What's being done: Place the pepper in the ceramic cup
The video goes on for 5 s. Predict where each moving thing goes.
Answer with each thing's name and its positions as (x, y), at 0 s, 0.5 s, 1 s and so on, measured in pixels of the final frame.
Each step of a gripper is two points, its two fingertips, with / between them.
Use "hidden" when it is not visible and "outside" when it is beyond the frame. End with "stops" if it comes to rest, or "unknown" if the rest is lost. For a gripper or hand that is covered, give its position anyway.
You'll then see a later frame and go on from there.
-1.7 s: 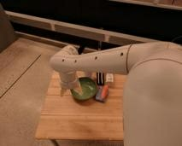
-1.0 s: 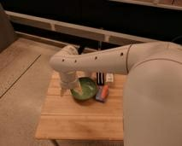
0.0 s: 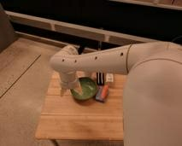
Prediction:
robot's right gripper: (63, 96)/(81, 94) (63, 96)/(81, 94) (74, 80)/(91, 78) (78, 77)/(95, 77) (90, 82)/(106, 82) (96, 79)/(111, 83) (99, 85)/(113, 91) (99, 88)/(113, 93) (101, 88)/(115, 93) (102, 90)/(116, 95) (100, 92)/(114, 96)

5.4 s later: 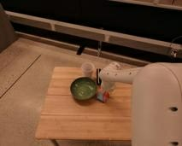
orange-red pepper: (106, 94) (106, 91) (105, 87) (102, 79) (98, 71) (93, 65) (89, 62) (87, 65) (87, 65) (84, 57) (85, 60)
robot's right gripper: (103, 93)/(110, 95) (105, 93)/(106, 93) (107, 87)/(108, 88) (107, 77)/(108, 78) (94, 69)/(95, 69) (88, 61)/(89, 60) (87, 64)/(89, 63) (85, 65)/(86, 64) (85, 64)/(86, 64) (81, 55)/(82, 55) (83, 58)/(84, 57)

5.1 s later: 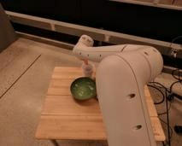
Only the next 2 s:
orange-red pepper: (86, 61) (86, 63) (87, 65) (87, 66) (87, 68)
robot's right gripper: (83, 58)/(84, 58) (84, 62)/(85, 62) (81, 64)/(87, 62) (76, 67)/(91, 62) (77, 67)/(92, 63)

